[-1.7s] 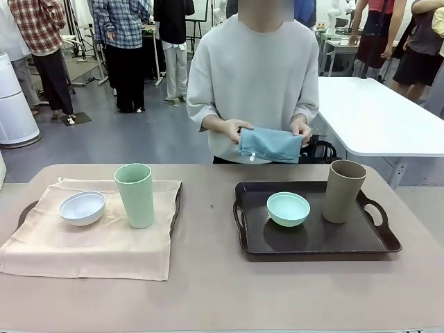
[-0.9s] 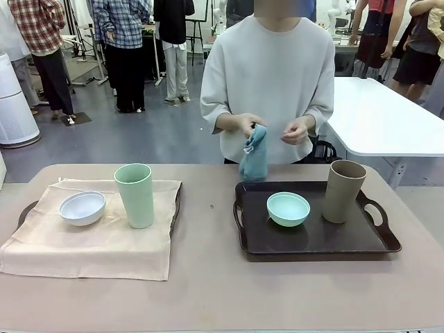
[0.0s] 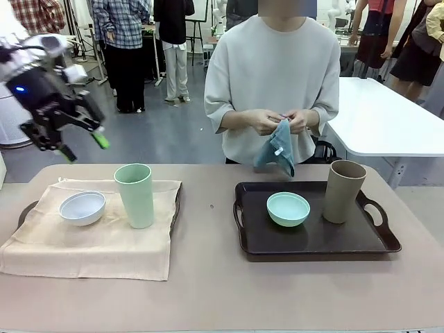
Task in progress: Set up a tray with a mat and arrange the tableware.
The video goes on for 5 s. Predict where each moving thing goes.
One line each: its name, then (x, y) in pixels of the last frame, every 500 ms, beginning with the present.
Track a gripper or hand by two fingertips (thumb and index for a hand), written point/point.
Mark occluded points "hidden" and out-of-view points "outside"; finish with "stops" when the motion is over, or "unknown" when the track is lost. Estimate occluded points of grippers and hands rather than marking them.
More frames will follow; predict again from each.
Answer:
blue cloth mat: (276, 149) (275, 154) (280, 155) (284, 146) (280, 141) (267, 127) (269, 122) (278, 124) (288, 127) (285, 130) (284, 133)
hand on the left: (283, 119)/(279, 125) (282, 122)/(279, 128) (268, 125)/(263, 131) (239, 119)/(234, 127) (245, 91)/(243, 97) (273, 69)/(278, 68) (283, 63)/(290, 61) (286, 69)/(292, 70) (288, 76)/(293, 81) (287, 86)/(293, 86) (287, 93)/(295, 92)
hand on the right: (284, 116)/(289, 123) (284, 121)/(288, 127) (302, 123)/(306, 129) (332, 127)/(339, 132) (325, 142)/(331, 147) (305, 133)/(305, 148) (298, 106)/(293, 119) (301, 87)/(298, 95) (306, 70)/(305, 75) (302, 84)/(304, 90) (296, 91)/(299, 98)
robot's left gripper: (98, 145)/(69, 160) (154, 167)/(121, 173) (169, 176)/(136, 181) (173, 171)/(141, 177) (229, 178)/(199, 179) (256, 194)/(228, 192) (258, 194)/(229, 192) (258, 197)/(230, 195) (274, 210)/(247, 204) (284, 217)/(259, 209) (289, 201)/(262, 197)
robot's right gripper: outside outside outside outside outside (435, 169)/outside (432, 167)/outside (416, 167)/outside (399, 169)/(422, 194) (372, 174)/(387, 195) (364, 179)/(378, 199)

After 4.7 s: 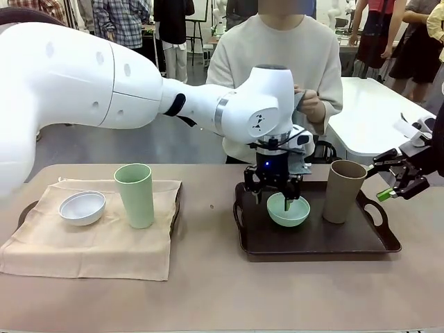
blue cloth mat: (284, 132) (283, 133) (283, 135) (283, 136) (284, 137) (287, 137) (287, 136) (284, 137) (286, 138) (289, 134) (295, 115)
hand on the left: (289, 92)/(296, 89) (287, 94)/(295, 93) (284, 99)/(291, 99) (284, 102)/(291, 102) (283, 105)/(290, 105) (278, 105)/(285, 105) (277, 103)/(284, 103) (280, 105)/(287, 104) (280, 107)/(287, 107) (275, 98)/(282, 96) (276, 72)/(279, 67)
hand on the right: (297, 90)/(301, 96) (296, 92)/(298, 99) (298, 98)/(298, 104) (297, 101)/(299, 108) (296, 105)/(299, 111) (307, 100)/(313, 105) (306, 97)/(309, 103) (300, 103)/(299, 109) (300, 108)/(300, 114) (309, 97)/(314, 104) (323, 73)/(329, 79)
robot's left gripper: (286, 210)/(260, 204) (287, 198)/(260, 195) (283, 196)/(256, 194) (284, 196)/(258, 195) (284, 193)/(258, 193) (278, 195)/(253, 195) (274, 198)/(250, 198) (279, 203)/(254, 204) (281, 204)/(256, 205) (277, 210)/(271, 211) (274, 210)/(272, 210)
robot's right gripper: (364, 178)/(379, 198) (363, 178)/(375, 198) (359, 178)/(370, 196) (354, 183)/(365, 200) (348, 188)/(357, 205) (338, 192)/(347, 210) (331, 195)/(343, 214) (330, 195)/(341, 213) (329, 198)/(337, 212) (328, 196)/(336, 211) (328, 204)/(330, 207)

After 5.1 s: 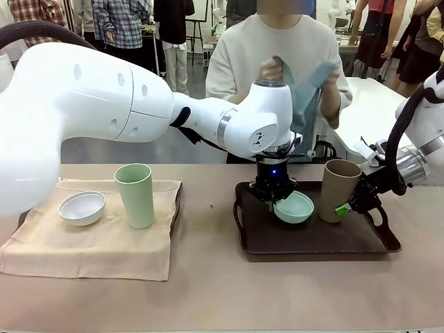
blue cloth mat: (296, 111) (295, 114) (298, 111) (297, 104) (289, 116) (308, 170) (314, 195) (317, 214) (319, 232) stops
mint green bowl: (293, 207) (293, 201) (305, 173) (313, 155) stops
tall brown cup: (338, 190) (345, 181) (372, 150) (391, 130) stops
hand on the left: (277, 67)/(279, 60) (267, 71)/(271, 66) (249, 65)/(253, 61) (238, 56)/(241, 50) (232, 77)/(234, 73) (243, 160)/(243, 167) (242, 179)/(240, 189) (238, 183)/(235, 194) (234, 187)/(230, 199) (237, 177)/(233, 189) (235, 157)/(229, 162)
hand on the right: (326, 67)/(332, 73) (330, 73)/(333, 79) (355, 64)/(354, 66) (367, 50)/(363, 50) (359, 72)/(356, 73) (379, 160)/(382, 167) (377, 180)/(382, 188) (368, 183)/(375, 191) (360, 186)/(368, 194) (346, 176)/(355, 179) (329, 150)/(334, 156)
robot's left gripper: (274, 209)/(273, 209) (273, 209)/(271, 209) (283, 171)/(281, 171) (290, 155)/(289, 155) stops
robot's right gripper: (328, 202)/(331, 207) (329, 195)/(338, 210) (358, 154)/(368, 172) (371, 140)/(383, 160) stops

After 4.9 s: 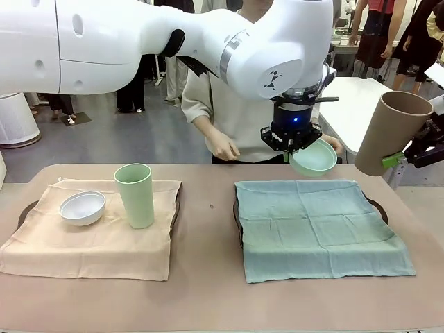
mint green bowl: (313, 157) (312, 158) (292, 188) (292, 192) (292, 196) (292, 199) (292, 201) (291, 204) stops
tall brown cup: (391, 133) (391, 133) (361, 163) (355, 173) (350, 183) (346, 189) (342, 192) (340, 195) (341, 195) (343, 196) (345, 196)
hand on the left: (239, 154)/(234, 159) (215, 167)/(212, 174) (225, 169)/(222, 176) (217, 168)/(214, 176) (209, 167)/(205, 176) stops
hand on the right: (332, 146)/(337, 153) (318, 163)/(321, 171) (314, 168)/(317, 176) (303, 167)/(306, 176) (292, 167)/(296, 175) (287, 166)/(291, 175) stops
robot's left gripper: (290, 158)/(288, 158) (289, 159)/(287, 159) (272, 189)/(270, 189) (269, 200)/(267, 200) (271, 201)/(269, 201) (273, 205)/(271, 205) (273, 205)/(272, 206) (273, 207)/(272, 208) (284, 206)/(260, 209) (283, 203)/(264, 205) (284, 184)/(258, 187)
robot's right gripper: (370, 143)/(382, 163) (370, 143)/(381, 163) (346, 170)/(357, 189) (335, 181)/(347, 199) (337, 189)/(348, 207) (333, 195)/(344, 211) (330, 200)/(340, 216) (328, 202)/(339, 217) (328, 203)/(340, 219) (347, 190)/(358, 211) (381, 184)/(389, 202)

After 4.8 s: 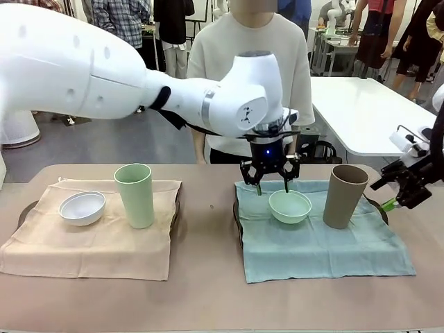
robot's left gripper: (287, 192)/(262, 195) (268, 177)/(240, 176) (240, 157)/(210, 154) (220, 146)/(189, 144) (226, 147)/(195, 145) (225, 146)/(194, 144) (224, 144)/(193, 142) (160, 135)/(129, 134) (84, 136)/(53, 137) (92, 139)/(61, 139) (37, 129)/(13, 140)
robot's right gripper: (370, 190)/(381, 209) (396, 162)/(398, 177) (407, 156)/(393, 168) (394, 158)/(370, 167) (400, 154)/(378, 164) (399, 155)/(378, 164) (403, 156)/(380, 164) (439, 160)/(411, 163) outside/(416, 163) outside/(415, 163) outside

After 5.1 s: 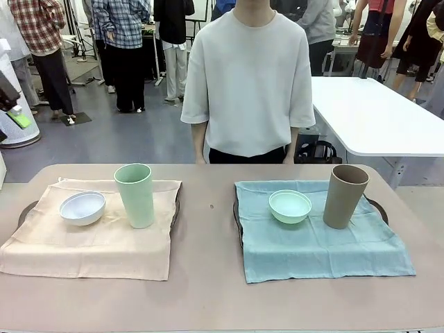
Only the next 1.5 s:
robot's left gripper: (28, 128)/(7, 141) (8, 118)/outside outside outside

